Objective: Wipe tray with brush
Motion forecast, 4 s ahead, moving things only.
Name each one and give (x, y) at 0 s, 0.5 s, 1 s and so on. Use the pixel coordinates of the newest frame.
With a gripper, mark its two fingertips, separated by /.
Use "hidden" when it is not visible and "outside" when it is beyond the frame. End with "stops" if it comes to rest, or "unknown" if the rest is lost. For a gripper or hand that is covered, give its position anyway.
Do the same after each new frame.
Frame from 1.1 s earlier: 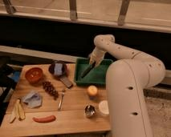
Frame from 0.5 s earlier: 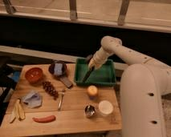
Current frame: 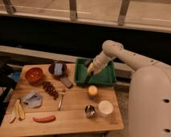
black-handled brush: (90, 73) (90, 73) (92, 73) (90, 70) (91, 74) (92, 73) (88, 71) (86, 74) (86, 76)
robot's right gripper: (92, 72)/(93, 72) (93, 72)/(94, 72) (96, 71)/(97, 71) (93, 68)/(94, 68) (93, 74)/(94, 74) (96, 72)/(97, 72) (92, 67)/(93, 67) (88, 72)/(88, 72) (88, 75)/(88, 76)

